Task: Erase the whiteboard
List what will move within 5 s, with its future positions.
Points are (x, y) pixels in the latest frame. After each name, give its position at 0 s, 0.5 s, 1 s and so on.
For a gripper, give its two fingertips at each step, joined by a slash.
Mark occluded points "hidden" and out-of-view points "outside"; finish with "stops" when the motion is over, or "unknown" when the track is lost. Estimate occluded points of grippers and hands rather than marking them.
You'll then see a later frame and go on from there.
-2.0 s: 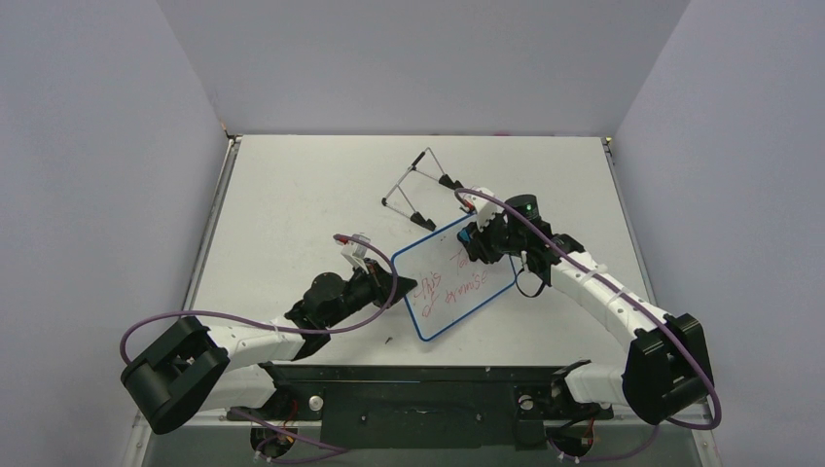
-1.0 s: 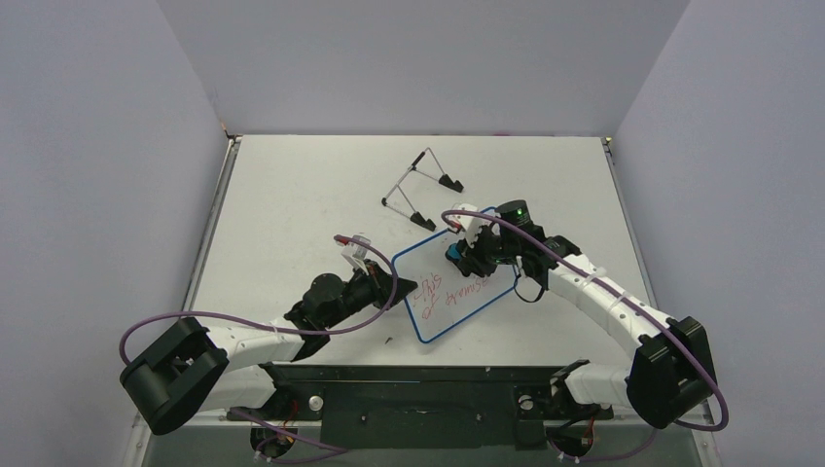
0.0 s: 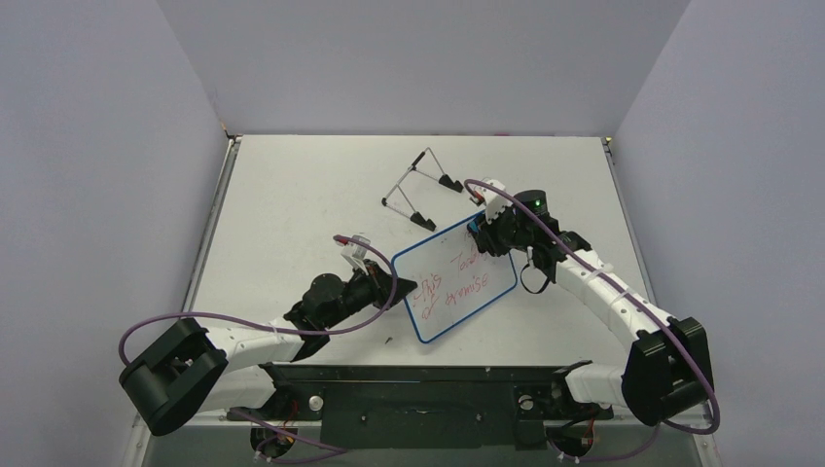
blue eraser: (477, 236) (460, 248) (463, 248) (475, 238) (487, 230) (473, 238) (490, 230) (476, 234) stops
robot's right gripper: (476, 239)/(482, 234) (459, 252)/(463, 247) (465, 250)/(469, 245) (478, 236)/(484, 232) (485, 234)/(490, 230) (475, 239)/(479, 235) (490, 231)/(497, 228) (475, 238)/(480, 234) (475, 241)/(480, 238) (481, 237)/(486, 234) (481, 238)/(487, 235)

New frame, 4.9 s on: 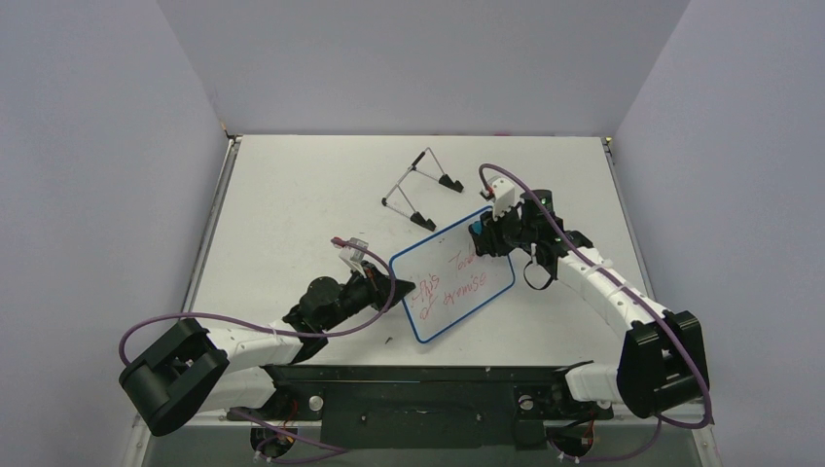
blue eraser: (480, 236) (490, 231) (502, 224) (498, 228) (492, 228) (490, 228) (487, 228) (495, 226) (501, 226) (493, 226) (489, 227)
robot's right gripper: (478, 240)/(483, 237) (494, 230)/(500, 226) (475, 240)/(480, 236) (495, 232)/(501, 229) (489, 231)/(495, 228) (482, 235)/(487, 231) (484, 233)/(489, 230) (495, 228)/(501, 225) (491, 230)/(497, 228) (479, 236)/(484, 233) (498, 228)/(505, 226)

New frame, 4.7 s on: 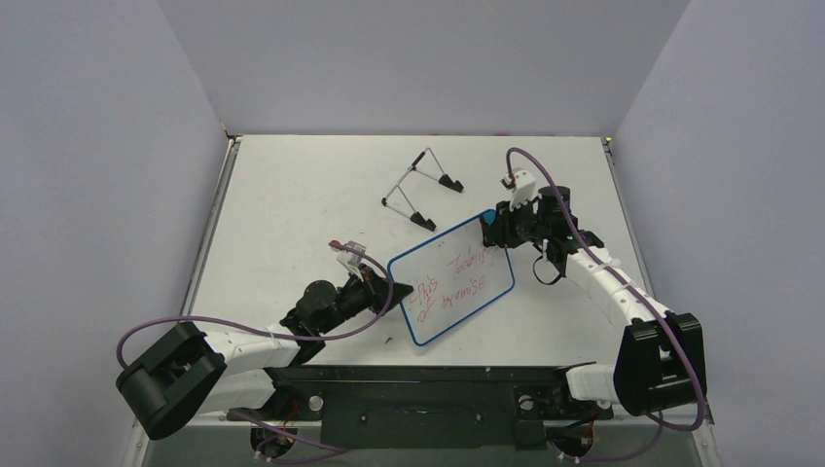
blue eraser: (490, 226) (488, 228) (486, 230) (479, 231) (471, 234) (465, 236) (455, 244) (473, 234) (479, 230) (469, 236) (447, 257)
robot's right gripper: (487, 231)/(493, 228) (482, 230)/(488, 228) (480, 235)/(486, 234) (477, 236)/(483, 235) (489, 230)/(495, 229) (462, 241)/(467, 238) (467, 238)/(473, 235) (475, 236)/(480, 233) (447, 259)/(451, 254) (493, 227)/(499, 225) (446, 261)/(450, 256)

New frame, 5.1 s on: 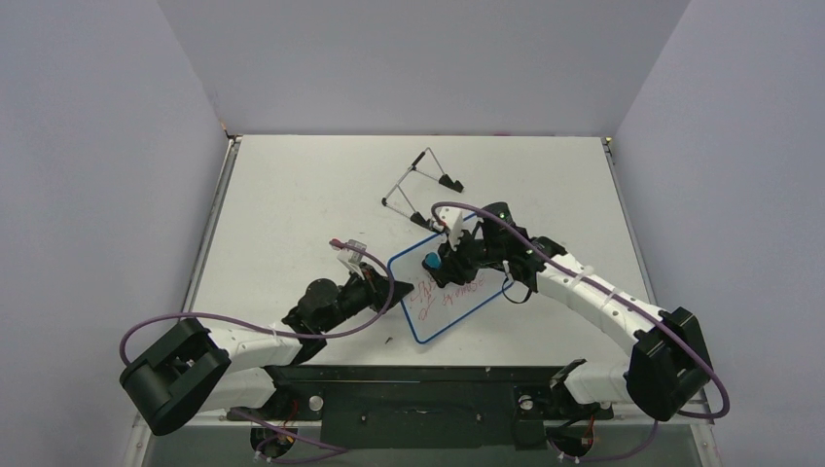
blue eraser: (436, 267) (430, 268) (425, 268) (437, 257) (452, 244) (452, 247) (457, 246) (472, 238) (457, 247) (453, 248) (450, 248)
robot's right gripper: (435, 274)/(438, 267) (426, 282)/(428, 275) (425, 272)/(428, 265) (417, 281)/(419, 274) (450, 255)/(453, 248) (441, 262)/(445, 256) (466, 246)/(470, 241) (472, 243)/(476, 238) (455, 255)/(458, 249) (477, 238)/(482, 234) (481, 233)/(487, 229)

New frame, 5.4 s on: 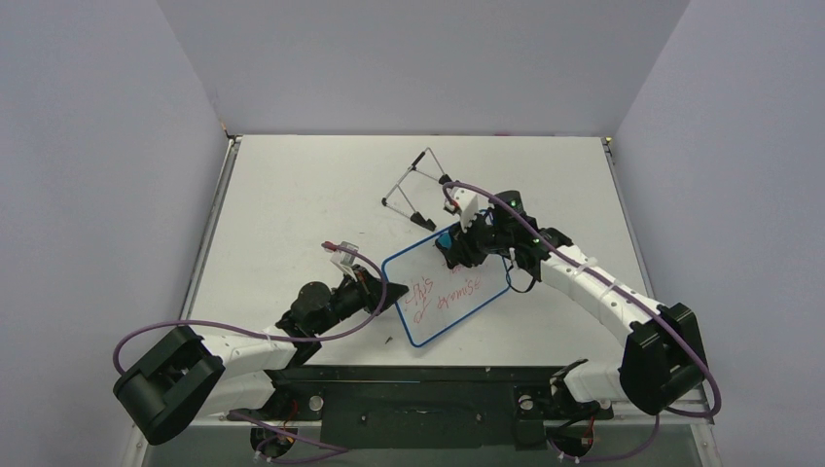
blue-framed whiteboard: (449, 276) (448, 276) (448, 276) (451, 275) (452, 275) (452, 277) (451, 279) (452, 277) (452, 274) (440, 263) (437, 263)
blue eraser: (447, 248) (455, 242) (455, 242) (445, 249) (439, 253) (463, 241) (487, 229) (489, 228) (492, 226) (526, 227) (541, 254)
robot's right gripper: (448, 253)/(452, 247) (482, 233)/(488, 229) (432, 271)/(435, 265) (442, 258)/(446, 252) (454, 248)/(459, 242) (480, 236)/(485, 232) (487, 233)/(493, 230) (459, 247)/(464, 243) (490, 227)/(495, 222) (528, 233)/(534, 230) (542, 263)/(547, 261)

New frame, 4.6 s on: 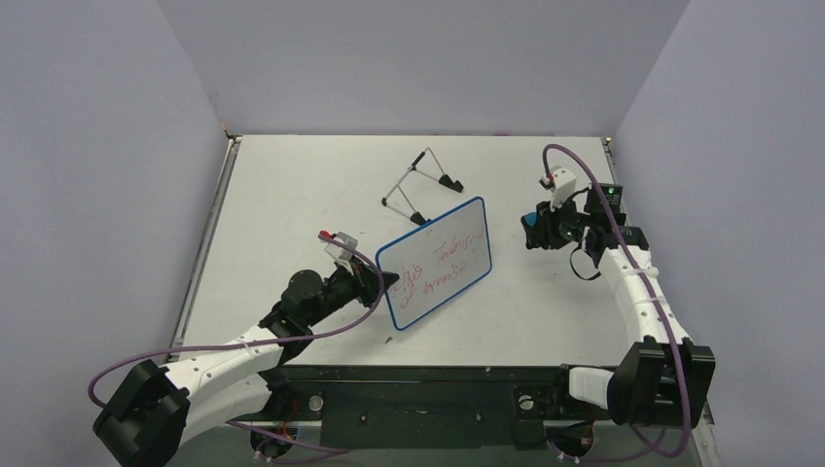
blue-framed whiteboard: (437, 262) (437, 263) (435, 265) (435, 267) (445, 271) (450, 273) (451, 272) (454, 274) (458, 281) stops
blue eraser: (532, 228) (543, 258) (544, 269) stops
robot's left gripper: (396, 273)/(397, 273) (394, 275)/(395, 276) (392, 279)/(394, 280) (393, 281)/(394, 282) (402, 283)/(403, 285) (405, 288)/(407, 290) (405, 288)/(407, 289) (408, 291)/(409, 292) (410, 294)/(411, 295) (409, 283)/(415, 293) (394, 284)/(401, 298)
robot's right gripper: (528, 233)/(533, 230) (542, 263)/(547, 260) (533, 274)/(553, 267) (527, 251)/(546, 225) (469, 270)/(463, 238) (461, 271)/(452, 239) (453, 274)/(448, 256) (453, 262)/(445, 239) (447, 267)/(445, 263) (449, 275)/(448, 272) (449, 275)/(448, 272)

